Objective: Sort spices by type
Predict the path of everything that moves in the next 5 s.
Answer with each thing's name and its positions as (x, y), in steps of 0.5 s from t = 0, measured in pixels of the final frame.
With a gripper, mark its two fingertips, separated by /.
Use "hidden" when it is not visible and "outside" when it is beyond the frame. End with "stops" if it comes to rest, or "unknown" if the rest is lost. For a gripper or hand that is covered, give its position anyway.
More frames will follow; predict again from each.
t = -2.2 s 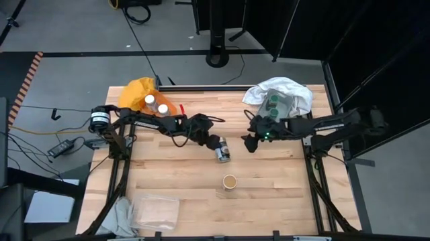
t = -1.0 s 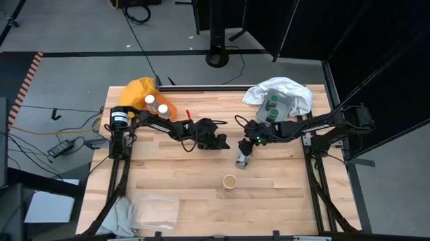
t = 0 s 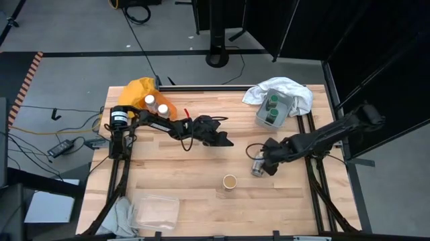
spice jar with tan lid: (259, 164) (248, 170) (241, 175) (240, 176) (239, 176) (239, 175) (228, 167) (224, 162) (224, 162) (224, 164) (224, 167)
robot's left gripper: (227, 144)/(233, 144) (225, 145)/(233, 146) (226, 149)/(231, 150) (229, 153)/(228, 161) (231, 152)/(228, 160) (230, 151)/(229, 160) (229, 153)/(226, 161) (219, 140)/(217, 154) (219, 146)/(216, 160) (220, 151)/(217, 165) (217, 156)/(215, 170)
robot's right gripper: (268, 163)/(273, 156) (249, 159)/(254, 153) (246, 156)/(250, 150) (249, 165)/(252, 158) (257, 186)/(258, 178) (248, 184)/(250, 176) (238, 165)/(241, 159) stops

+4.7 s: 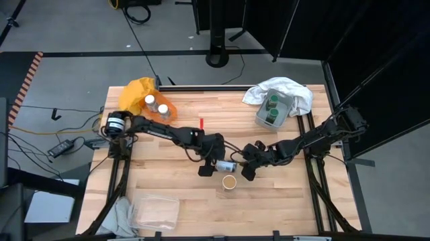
spice jar with tan lid: (224, 165) (224, 166) (224, 165) (221, 158) hidden hidden hidden hidden hidden hidden (187, 136)
robot's left gripper: (220, 155)/(217, 170) (217, 156)/(215, 169) (218, 155)/(216, 167) (215, 150)/(214, 161) (193, 135)/(193, 147) (175, 120)/(172, 132) (177, 121)/(170, 130) (176, 125)/(168, 134) (183, 126)/(175, 138) (202, 117)/(198, 133) (194, 98)/(198, 117)
robot's right gripper: (240, 165)/(243, 158) (240, 165)/(243, 158) (240, 164)/(243, 158) (240, 162)/(243, 155) (248, 153)/(251, 147) (247, 154)/(251, 147) (247, 153)/(251, 146) (248, 152)/(252, 146) (247, 153)/(251, 146) (239, 156)/(241, 148) (231, 167)/(231, 152)

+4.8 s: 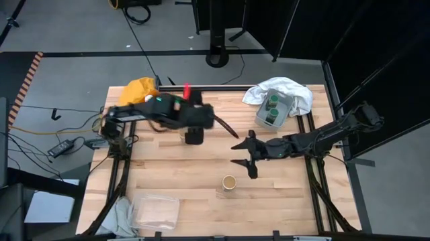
spice jar with tan lid: (229, 183) (229, 183) (229, 183) (229, 183) (229, 183) (229, 183) (228, 175) (207, 160) (188, 181) (169, 203) (171, 203)
robot's left gripper: (202, 105)/(203, 123) (182, 91)/(188, 110) (172, 87)/(178, 107) (172, 88)/(178, 107) (172, 87)/(177, 107) (172, 87)/(177, 107) (172, 89)/(178, 108) (166, 84)/(172, 104) (155, 79)/(162, 99) stops
robot's right gripper: (231, 160)/(232, 148) (223, 181)/(222, 165) (222, 183)/(224, 169) (225, 185)/(228, 170) (224, 189)/(227, 175) (222, 187)/(226, 174) (221, 179)/(226, 168) (202, 167)/(205, 154) (172, 184)/(173, 170) (162, 208)/(158, 194) (166, 211)/(163, 198)

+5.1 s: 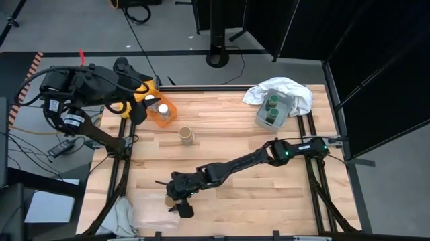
robot's left gripper: (153, 78)/(160, 98) (153, 78)/(160, 98) (153, 78)/(160, 97) (164, 90)/(169, 109) (179, 106)/(180, 123) (185, 120)/(184, 135) (188, 124)/(187, 138) (186, 126)/(186, 140) (189, 128)/(189, 140) (188, 128)/(189, 139) (182, 120)/(184, 132)
robot's right gripper: (169, 211)/(167, 198) (171, 212)/(167, 197) (170, 208)/(165, 192) (204, 156)/(203, 138) (247, 135)/(250, 118) (250, 135)/(253, 119) (250, 138)/(252, 122) (250, 139)/(252, 124) (250, 139)/(252, 124) (250, 141)/(253, 127) (252, 141)/(254, 127)

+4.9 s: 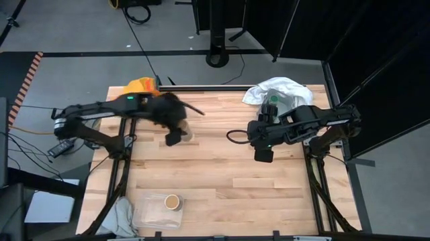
spice jar with tan lid: (183, 131) (166, 159) (151, 185) (145, 199) (148, 204) (150, 206) stops
robot's left gripper: (185, 121)/(187, 133) (161, 137)/(162, 150) (153, 172)/(154, 187) (145, 188)/(148, 202) (150, 193)/(155, 207) (152, 198)/(156, 212) (150, 197)/(155, 213) (147, 170)/(151, 183) (139, 121)/(139, 129) (130, 105)/(124, 119) (106, 129)/(87, 149)
robot's right gripper: (251, 141)/(253, 127) (254, 139)/(256, 125) (252, 139)/(255, 126) (251, 139)/(254, 126) (251, 140)/(254, 126) (251, 140)/(254, 126) (251, 140)/(254, 126) (266, 127)/(267, 112) (308, 93)/(312, 80) (359, 92)/(352, 79) (344, 111)/(335, 99)

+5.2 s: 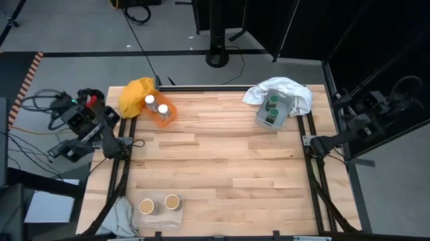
robot's left gripper: (111, 133)/(93, 151) (131, 146)/(114, 158) (144, 153)/(130, 164) (150, 159)/(139, 172) (133, 181)/(117, 193) (137, 188)/(122, 199) (141, 179)/(129, 193) (148, 174)/(135, 188) (155, 165)/(144, 179) (163, 156)/(155, 171) (165, 153)/(157, 168)
robot's right gripper: (339, 117)/(330, 106) (330, 124)/(321, 112) (309, 137)/(300, 126) (288, 150)/(282, 139) (281, 155)/(275, 144) (278, 155)/(274, 144) (274, 154)/(271, 143) (273, 149)/(271, 137) (272, 147)/(271, 135) stops

